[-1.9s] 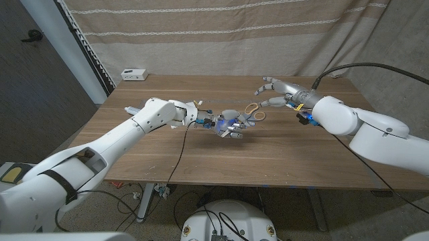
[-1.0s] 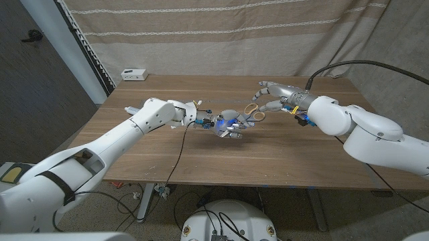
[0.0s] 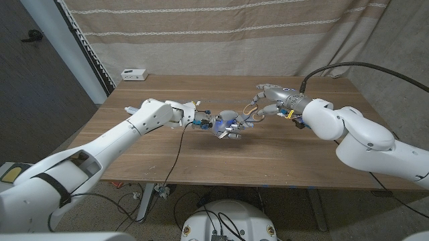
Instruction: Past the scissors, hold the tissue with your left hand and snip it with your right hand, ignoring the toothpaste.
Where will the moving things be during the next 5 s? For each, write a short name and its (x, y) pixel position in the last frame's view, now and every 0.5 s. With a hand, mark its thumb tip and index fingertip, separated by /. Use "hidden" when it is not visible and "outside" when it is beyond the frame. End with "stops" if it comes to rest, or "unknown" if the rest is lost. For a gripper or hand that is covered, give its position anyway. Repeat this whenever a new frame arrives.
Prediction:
robot's right hand: (251, 108) (251, 110) (252, 112) (253, 112) (252, 114) (252, 115) (252, 116) (253, 116) (253, 116) (257, 115) (257, 116)

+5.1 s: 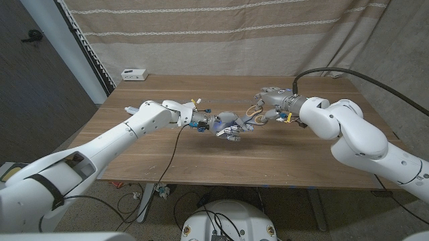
grey and yellow scissors: (243, 121) (243, 121) (244, 122) (244, 121) (243, 120) (243, 119) (243, 117) (245, 116) (246, 114) stops
left robot hand: (243, 125)/(253, 129) (243, 125)/(253, 129) (243, 126)/(253, 129) (242, 126)/(252, 129) (241, 125)/(251, 127) (243, 123)/(253, 126) (245, 119)/(254, 126) (245, 112)/(255, 126) (243, 101)/(255, 124) (238, 95)/(252, 121) (231, 91)/(247, 117)

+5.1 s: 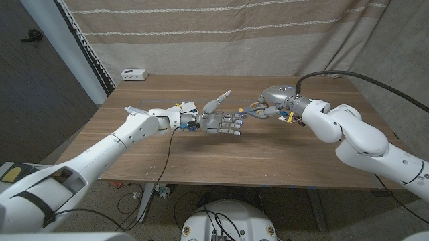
grey and yellow scissors: (247, 112) (249, 107) (251, 102) (253, 98) (255, 94) (258, 92) (262, 90) (264, 88) (266, 86) (268, 85) (272, 85)
left robot hand: (230, 90)/(246, 116) (221, 87)/(239, 112) (212, 84)/(232, 107) (204, 80)/(225, 102) (193, 75)/(215, 95) (189, 76)/(210, 94) (187, 77)/(208, 96) (187, 79)/(208, 98) stops
right robot hand: (259, 113)/(259, 106) (261, 110)/(262, 103) (262, 107)/(264, 100) (263, 104)/(266, 97) (264, 102)/(268, 95) (264, 101)/(269, 96) (262, 99)/(269, 99) (260, 97)/(268, 103) (260, 95)/(267, 105) (262, 93)/(266, 106) (264, 93)/(263, 109)

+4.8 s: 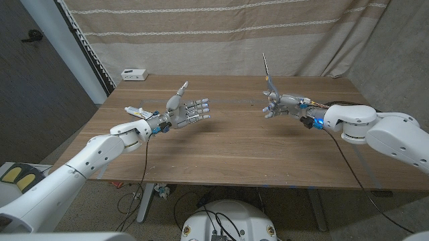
grey and yellow scissors: (271, 84) (273, 85) (273, 86) (272, 85) (271, 86) (271, 86) (270, 90) (269, 93) (266, 96) (264, 97) (263, 99)
left robot hand: (187, 82)/(208, 100) (188, 82)/(209, 100) (190, 82)/(210, 100) (190, 82)/(210, 101) (190, 82)/(210, 101) (186, 82)/(207, 100) (183, 81)/(201, 97) (179, 80)/(195, 93) (175, 78)/(190, 91) (174, 80)/(187, 91) (173, 82)/(184, 90)
right robot hand: (263, 92)/(263, 109) (265, 94)/(263, 109) (267, 92)/(262, 109) (266, 91)/(259, 110) (266, 89)/(257, 110) (265, 89)/(256, 111) (264, 92)/(256, 115) (263, 95)/(255, 118) (261, 98)/(253, 121) (260, 99)/(251, 123) (258, 100)/(250, 125)

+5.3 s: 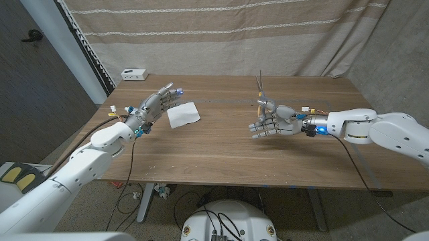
left robot hand: (172, 83)/(182, 90) (176, 89)/(180, 89) (180, 97)/(179, 90) (184, 105)/(179, 90) (183, 109)/(178, 94) (180, 113)/(176, 95) (178, 117)/(176, 97) (176, 118)/(177, 98) (173, 121)/(176, 101) (172, 123)/(178, 103) (174, 126)/(180, 105)

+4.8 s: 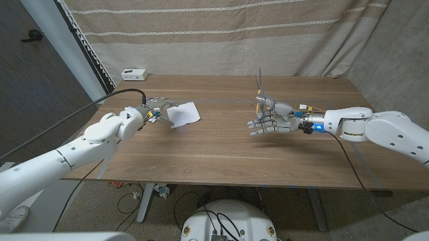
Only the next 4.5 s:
white tissue: (183, 114) (183, 114) (183, 114) (183, 115) (182, 115) (181, 116) (183, 118) (185, 119) (184, 104) (182, 98)
left robot hand: (173, 125)/(179, 104) (176, 128)/(181, 106) (176, 130)/(181, 110) (176, 130)/(179, 114) (175, 130)/(178, 118) (175, 130)/(176, 122) (176, 129)/(177, 123) (176, 128)/(179, 122) (172, 113)/(176, 108) (170, 108)/(174, 103)

